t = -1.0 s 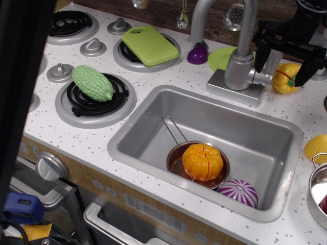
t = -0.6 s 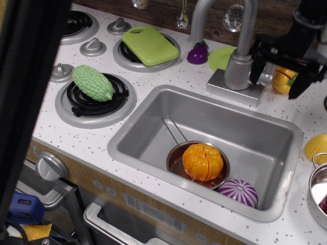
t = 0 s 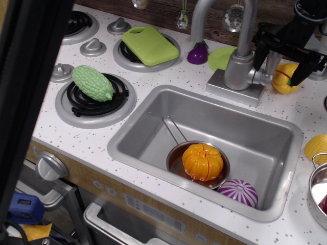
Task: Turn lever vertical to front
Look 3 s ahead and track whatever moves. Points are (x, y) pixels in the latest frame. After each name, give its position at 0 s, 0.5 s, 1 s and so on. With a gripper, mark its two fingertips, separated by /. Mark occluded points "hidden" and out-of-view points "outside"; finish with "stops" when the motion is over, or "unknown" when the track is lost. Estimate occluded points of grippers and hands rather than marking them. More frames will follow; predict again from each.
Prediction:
silver faucet lever: (270, 67) (270, 67) (270, 68) (266, 76) (263, 83) (262, 88) (262, 89)
black gripper: (256, 70)/(292, 86) (259, 56)/(292, 70) (267, 55)/(285, 62) (260, 72)/(278, 77) (253, 90)/(272, 93) (279, 114)/(287, 115) (272, 110)/(278, 111)

